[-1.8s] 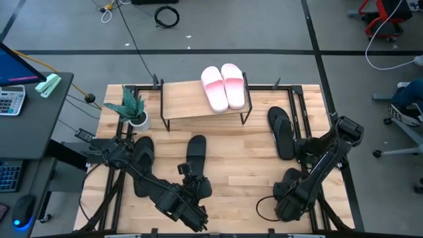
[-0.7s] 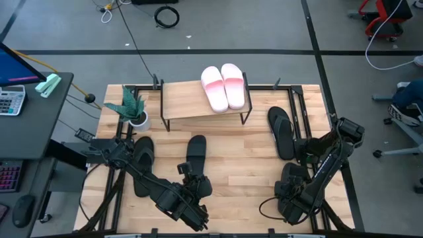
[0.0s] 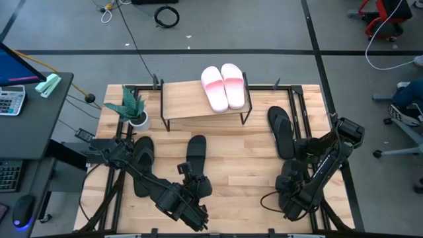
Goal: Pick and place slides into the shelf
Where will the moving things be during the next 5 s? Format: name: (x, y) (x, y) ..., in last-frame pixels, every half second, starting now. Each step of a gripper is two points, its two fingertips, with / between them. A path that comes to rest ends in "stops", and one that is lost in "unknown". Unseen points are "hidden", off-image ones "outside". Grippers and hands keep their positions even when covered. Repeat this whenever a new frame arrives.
black slide sandal: (291, 186) (264, 195) (233, 161) (213, 128) (198, 97) (196, 88) (195, 93) stops
robot's left gripper: (203, 180)/(204, 182) (203, 181)/(203, 182) (198, 187)/(198, 188) (194, 173)/(194, 174) (192, 149)/(192, 150) (195, 129)/(196, 130) (195, 131)/(195, 132) (195, 144)/(195, 145) (195, 172)/(195, 173) (196, 155)/(198, 163) (194, 147)/(197, 155)
robot's right gripper: (290, 177)/(290, 177) (265, 183)/(265, 182) (232, 151)/(232, 150) (203, 111)/(203, 111) (197, 83)/(197, 83) (201, 76)/(201, 76) (198, 82)/(200, 78) (207, 95)/(209, 89) (248, 152)/(248, 148) (259, 166)/(258, 162) (259, 166)/(258, 162)

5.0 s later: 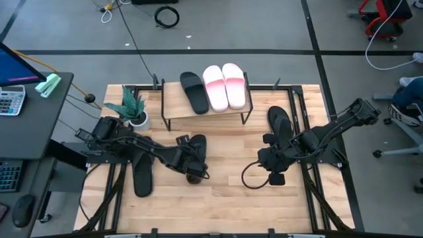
black slide sandal: (196, 159) (196, 156) (196, 157) (197, 160) (193, 134) (188, 105) (184, 101) (182, 98) (179, 95) stops
robot's left gripper: (194, 147)/(197, 155) (193, 144)/(196, 152) (195, 147)/(195, 148) (190, 145)/(191, 146) (188, 120)/(188, 120) (180, 92)/(180, 93) (176, 89)/(177, 90) (167, 92)/(168, 92) (174, 85)/(174, 85) (172, 81)/(173, 82) (172, 82)/(175, 89)
robot's right gripper: (259, 166)/(258, 162) (259, 166)/(258, 162) (258, 165)/(258, 161) (255, 157)/(255, 153) (252, 168)/(252, 165) (255, 170)/(255, 168) (245, 172)/(244, 171) (246, 170)/(246, 169) (249, 167)/(249, 166) stops

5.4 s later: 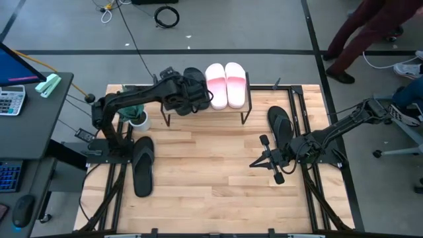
black flip-flop: (143, 167) (143, 167) (143, 167) (143, 167) (155, 170) (171, 167) (184, 149) (190, 139) (189, 138) (188, 138) (187, 134)
robot's left gripper: (177, 79)/(183, 88) (182, 149)/(185, 158) (151, 160)/(159, 163) (149, 167)/(156, 169) (150, 165)/(151, 165) (183, 169)/(183, 169) (199, 148)/(199, 148) (195, 139)/(196, 140) (197, 142)/(202, 146) (188, 159)/(188, 159) (188, 160)/(188, 160)

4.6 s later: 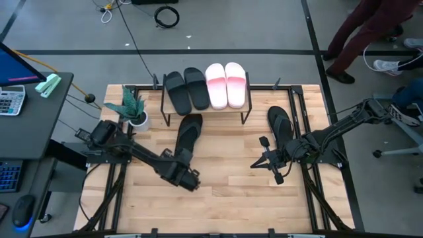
black flip-flop: (188, 138) (187, 133) (186, 129) (183, 124) (179, 118) stops
robot's left gripper: (186, 160)/(186, 160) (187, 157)/(187, 157) (190, 140)/(190, 140) (181, 135)/(181, 135) (180, 134)/(181, 134) (196, 139)/(196, 139) (209, 146)/(210, 147) (211, 137)/(211, 138) stops
robot's right gripper: (251, 168)/(250, 167) (251, 168)/(250, 167) (251, 168)/(250, 167) (251, 168)/(251, 168) (251, 168)/(251, 168) (253, 171)/(253, 171) (265, 158)/(265, 158) (277, 131)/(278, 130) stops

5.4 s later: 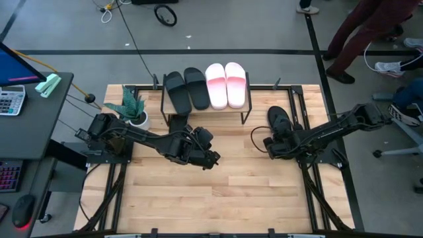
black flip-flop: (282, 132) (280, 134) (272, 149) (246, 157) (230, 151) (228, 149) (227, 149) (218, 144) (216, 137) (215, 130) (213, 126)
robot's left gripper: (211, 137)/(211, 137) (211, 137)/(211, 138) (213, 142)/(213, 143) (220, 146)/(220, 146) (217, 148)/(217, 149) (209, 160)/(209, 161) (206, 170)/(206, 171) (205, 174)/(205, 174) (205, 174)/(206, 175) (204, 176)/(204, 177) (203, 179)/(203, 180)
robot's right gripper: (276, 131)/(278, 130) (274, 134)/(274, 134) (270, 145)/(270, 145) (244, 167)/(244, 167) (224, 153)/(225, 151) (236, 161)/(237, 159) (244, 167)/(244, 167) (230, 165)/(230, 165) (223, 146)/(223, 146) (225, 152)/(225, 152) (226, 149)/(226, 149)

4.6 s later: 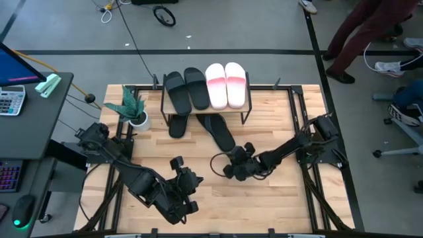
black flip-flop: (215, 128) (212, 125) (210, 123) (208, 120) (209, 118) (209, 115) stops
robot's left gripper: (203, 178)/(204, 179) (203, 179)/(203, 180) (203, 179)/(203, 180) (202, 179)/(203, 180) (201, 180)/(202, 181) (201, 179)/(202, 180) (202, 179)/(202, 180) (204, 176)/(204, 177) (205, 174)/(205, 174) (202, 171)/(202, 172) (200, 170)/(200, 171)
robot's right gripper: (227, 154)/(227, 154) (225, 150)/(225, 150) (207, 143)/(207, 143) (200, 138)/(200, 138) (207, 134)/(207, 134) (209, 127)/(209, 127) (204, 125)/(204, 125) (198, 135)/(198, 135) (208, 134)/(208, 134) (214, 123)/(214, 123) (211, 121)/(211, 121)

